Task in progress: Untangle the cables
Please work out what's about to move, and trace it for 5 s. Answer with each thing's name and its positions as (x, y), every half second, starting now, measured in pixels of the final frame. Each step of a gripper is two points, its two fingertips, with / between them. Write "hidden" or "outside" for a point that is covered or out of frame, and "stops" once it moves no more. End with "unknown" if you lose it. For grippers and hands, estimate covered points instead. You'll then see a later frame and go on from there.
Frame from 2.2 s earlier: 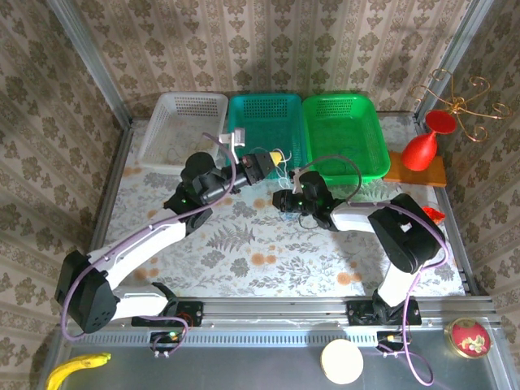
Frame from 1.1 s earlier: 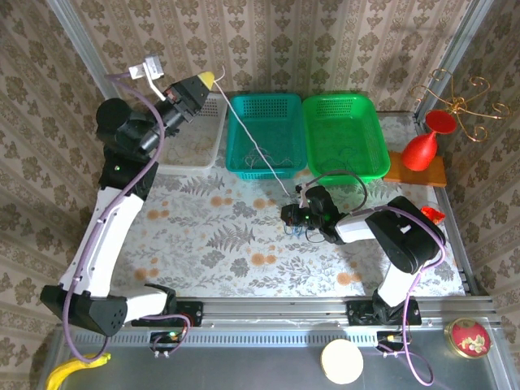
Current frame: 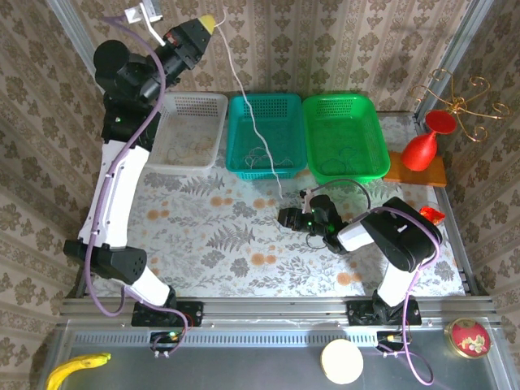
white cable: (249, 107) (251, 103) (239, 102) (221, 98) (204, 94) (176, 75) (191, 86) (221, 93) (246, 97) (262, 124) (268, 142)
thin blue cable: (287, 223) hidden hidden hidden hidden (314, 221) (319, 217) (318, 217) (317, 217) (313, 214) (304, 191)
robot's left gripper: (211, 19)/(211, 19) (207, 7)/(207, 7) outside outside outside outside outside outside (239, 42)/(239, 42) (254, 79)/(258, 77) (241, 92)/(254, 85)
robot's right gripper: (279, 214)/(287, 216) (276, 213)/(287, 215) (276, 213)/(287, 215) (277, 213)/(289, 215) (287, 220)/(293, 221) (308, 227)/(309, 227) (308, 220)/(309, 220) (307, 223)/(307, 223) (305, 223)/(306, 223) (303, 222)/(304, 222) (299, 182)/(299, 182)

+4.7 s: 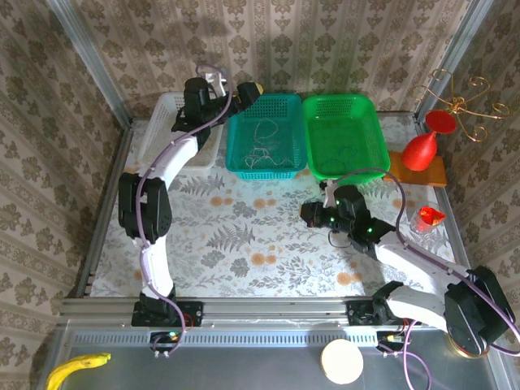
white cable: (265, 137) (269, 143) (269, 144) (269, 144) (269, 145) (268, 146) stops
thin blue cable: (310, 211) (301, 184) (298, 180) (298, 181) (298, 180) (293, 175) (284, 172) (281, 172) (281, 172) (279, 171) (279, 166)
robot's left gripper: (248, 97)/(261, 89) (237, 105)/(250, 99) (268, 176)/(278, 173) (291, 185)/(297, 185) (293, 181)/(298, 181) (269, 165)/(274, 164) (267, 161)/(269, 161) (274, 166)/(275, 167) (274, 169)/(275, 169) (272, 173)/(273, 173) (274, 169)/(273, 169)
robot's right gripper: (300, 209)/(301, 209) (296, 173)/(297, 173) (295, 169)/(295, 169) (294, 171)/(295, 172) (295, 171)/(295, 171) (301, 169)/(301, 169) (282, 180)/(282, 180) (279, 182)/(279, 182) (278, 182)/(278, 182) (278, 180)/(278, 179) (275, 176)/(275, 175)

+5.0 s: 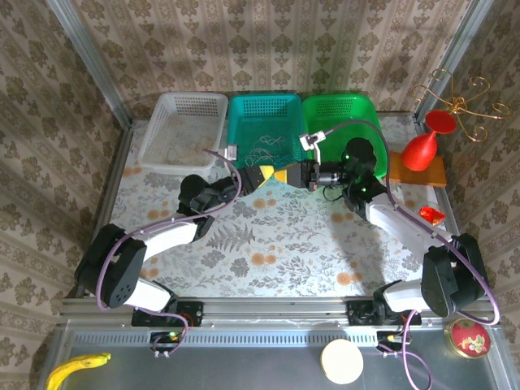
thin blue cable: (279, 166) (279, 167) (280, 164) (281, 161) (281, 159) (275, 157) (281, 147) (295, 148) (310, 149) (322, 144) (331, 140)
robot's left gripper: (274, 169)/(273, 169) (275, 165)/(275, 165) (275, 164)/(275, 164) (266, 163)/(266, 163) (266, 163)/(266, 163) (262, 155)/(262, 155) (274, 142)/(274, 142) (290, 143)/(290, 143) (294, 150)/(294, 150) (283, 150)/(285, 143) (248, 138)/(253, 127)
robot's right gripper: (275, 176)/(275, 175) (271, 176)/(271, 176) (276, 175)/(276, 175) (295, 173)/(295, 173) (301, 168)/(302, 168) (303, 165)/(312, 166) (288, 150)/(300, 146) (291, 143)/(304, 143) (311, 133)/(312, 133) (331, 118)/(332, 118) (338, 124)/(348, 126)

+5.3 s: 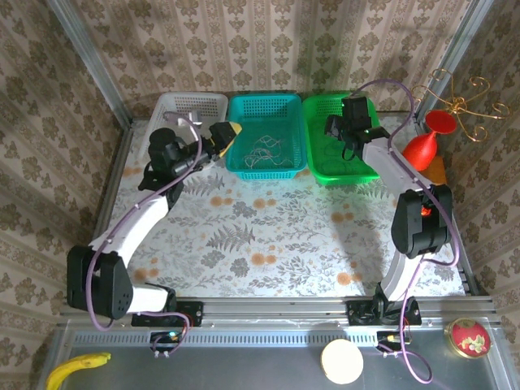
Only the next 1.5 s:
robot's left gripper: (232, 138)/(240, 128) (176, 156)/(195, 144) (138, 183)/(167, 174) (152, 193)/(180, 189)
robot's right gripper: (333, 124)/(353, 128) (327, 142)/(353, 149) (333, 173)/(360, 177) (354, 184)/(383, 188)

